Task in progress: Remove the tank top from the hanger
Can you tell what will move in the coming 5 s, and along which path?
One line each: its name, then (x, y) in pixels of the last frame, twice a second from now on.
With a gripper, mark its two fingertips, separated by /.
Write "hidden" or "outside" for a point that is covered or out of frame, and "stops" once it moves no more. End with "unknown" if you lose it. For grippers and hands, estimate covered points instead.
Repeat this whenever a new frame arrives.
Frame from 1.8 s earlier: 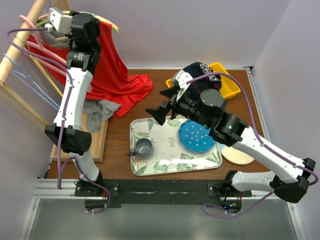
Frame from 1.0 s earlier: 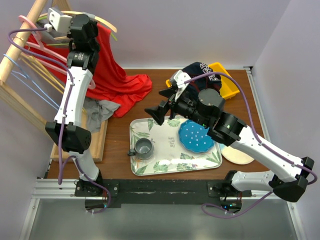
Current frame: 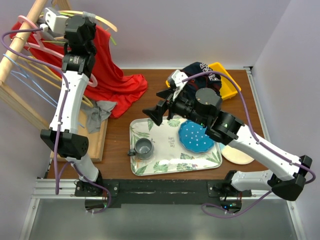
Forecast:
red tank top: (93, 70) (93, 70) (96, 72) (99, 76) (101, 79) (102, 79) (105, 81) stops
green hanger: (73, 27) (73, 27) (76, 29) (78, 34) (79, 37) (79, 37) (89, 46) (94, 46) (95, 44) (96, 43) (97, 42)
robot's left gripper: (86, 19)/(86, 19) (90, 20)/(90, 20) (93, 25)/(94, 25) (95, 31)/(95, 31) (98, 36)/(98, 36) (99, 37)/(100, 37) (98, 39)/(99, 35) (94, 35)/(96, 32) (94, 32)/(94, 31) (95, 30)/(95, 30) (95, 29)/(95, 29)
robot's right gripper: (143, 110)/(156, 94) (139, 103)/(153, 87) (127, 79)/(143, 66) (108, 70)/(122, 60) (104, 59)/(112, 54) (105, 57)/(108, 56) (116, 65)/(118, 64) (125, 70)/(126, 69) (127, 75)/(138, 68) (135, 72)/(143, 71) (132, 72)/(138, 74)

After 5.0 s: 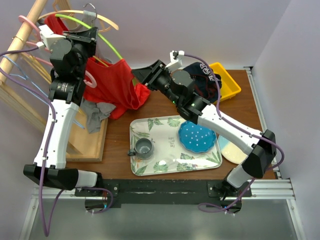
red tank top: (105, 80) (104, 82) (109, 83) (113, 86) (115, 88) (116, 90) (118, 91) (119, 93) (120, 93) (140, 82) (150, 68)
green hanger: (97, 42) (98, 43) (108, 57) (117, 72) (122, 84) (123, 91) (123, 97) (123, 104) (125, 106) (124, 109) (125, 112)
light wooden hanger: (77, 21) (77, 21) (77, 21) (76, 23) (75, 28) stops
robot's left gripper: (95, 29)/(95, 29) (96, 30)/(96, 29) (104, 33)/(104, 33) (123, 53)/(123, 53) (127, 70)/(127, 69) (124, 69)/(124, 69) (120, 63)/(120, 63) (129, 87)/(129, 87) (131, 92)/(131, 91) (131, 100)/(131, 100) (130, 105)/(130, 104)
robot's right gripper: (132, 71)/(137, 74) (136, 74)/(136, 74) (147, 91)/(147, 91) (144, 79)/(144, 79) (133, 83)/(139, 75) (129, 83)/(135, 74) (128, 88)/(133, 78) (113, 88)/(118, 75) (111, 88)/(118, 80) (142, 57)/(142, 57) (150, 37)/(150, 37)

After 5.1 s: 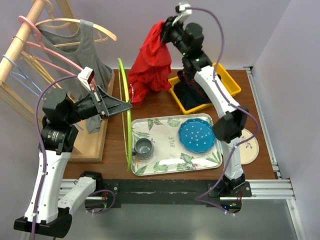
red tank top: (150, 64) (181, 53) (206, 63) (206, 72) (206, 79) stops
green hanger: (126, 113) (126, 107) (125, 103) (125, 102) (125, 101) (124, 97) (122, 92) (116, 76) (109, 57) (103, 44) (99, 42)
robot's left gripper: (131, 105)/(131, 105) (130, 97)/(130, 96) (131, 95)/(131, 95) (130, 94)/(130, 94) (131, 93)/(131, 92) (130, 87)/(130, 87) (127, 82)/(127, 82) (122, 65)/(122, 65) (108, 41)/(108, 40) (103, 29)/(103, 29) (99, 29)/(99, 28)
robot's right gripper: (156, 25)/(156, 25) outside (203, 23)/(203, 23) (208, 77)/(208, 77) (213, 80)/(220, 83) (221, 78)/(232, 83) (214, 90)/(217, 92) (205, 78)/(218, 84) (179, 65)/(195, 64) (156, 58)/(166, 49) (139, 73)/(144, 64)

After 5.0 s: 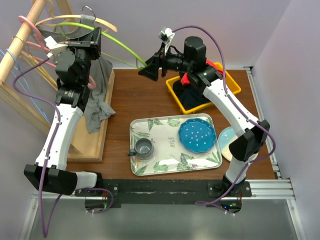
green hanger: (99, 43) (94, 41) (91, 40) (90, 32) (91, 32) (92, 34) (94, 34) (94, 33) (93, 37) (92, 36) (92, 44)
robot's left gripper: (99, 29)/(99, 29) (91, 26)/(91, 25) (92, 31)/(90, 22) (100, 33)/(100, 20) (100, 48)/(103, 37) (108, 57)/(114, 52) (114, 72)/(122, 75) (117, 79)/(125, 85) (116, 80)/(124, 87) (116, 80)/(123, 87) (113, 77)/(120, 82)
robot's right gripper: (139, 72)/(145, 63) (136, 62)/(136, 61) (131, 60)/(131, 59) (131, 53)/(132, 52) (131, 51)/(132, 49) (133, 52)/(133, 51) (134, 50)/(134, 48) (131, 51)/(132, 50) (130, 53)/(131, 52) (134, 49)/(135, 47) (133, 57)/(134, 56)

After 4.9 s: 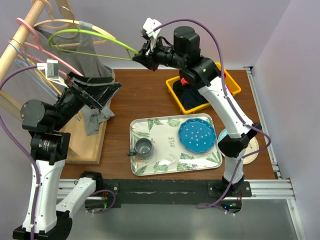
green hanger: (93, 43) (87, 48) (73, 47) (66, 46) (64, 48) (63, 48) (62, 51) (61, 55) (60, 58) stops
robot's left gripper: (112, 77)/(120, 82) (112, 77)/(119, 80) (110, 77)/(117, 80) (110, 78)/(117, 81) (111, 79)/(117, 81) (111, 79)/(117, 81) (109, 72)/(118, 75) (98, 39)/(113, 39) (89, 29)/(109, 26) (70, 16)/(88, 12) (57, 19)/(73, 14)
robot's right gripper: (134, 57)/(135, 55) (126, 61)/(126, 60) (110, 63)/(110, 61) (101, 64)/(101, 63) (96, 66)/(97, 65) (96, 67)/(97, 66) (94, 70)/(97, 66) (98, 77)/(111, 62) (129, 87)/(143, 68) (140, 100)/(154, 81) (138, 100)/(152, 81)

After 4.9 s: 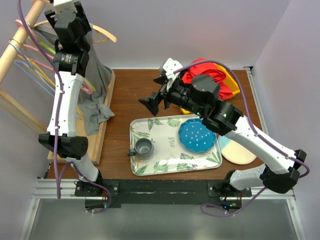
robot's left gripper: (60, 21)/(77, 16) (46, 19)/(62, 14) (47, 18)/(60, 14) (47, 14)/(58, 11) (54, 12)/(55, 12) (51, 12)/(58, 10) (44, 15)/(58, 11) (48, 11)/(59, 9) (54, 7)/(54, 7) (55, 6)/(55, 6) (54, 1)/(55, 1)
robot's right gripper: (139, 99)/(153, 80) (137, 101)/(150, 83) (135, 99)/(149, 81) (135, 100)/(149, 82) (135, 101)/(148, 83) (135, 101)/(148, 82) (133, 101)/(146, 82) (134, 101)/(147, 83) (134, 101)/(147, 82) (135, 102)/(147, 83) (138, 100)/(151, 81)

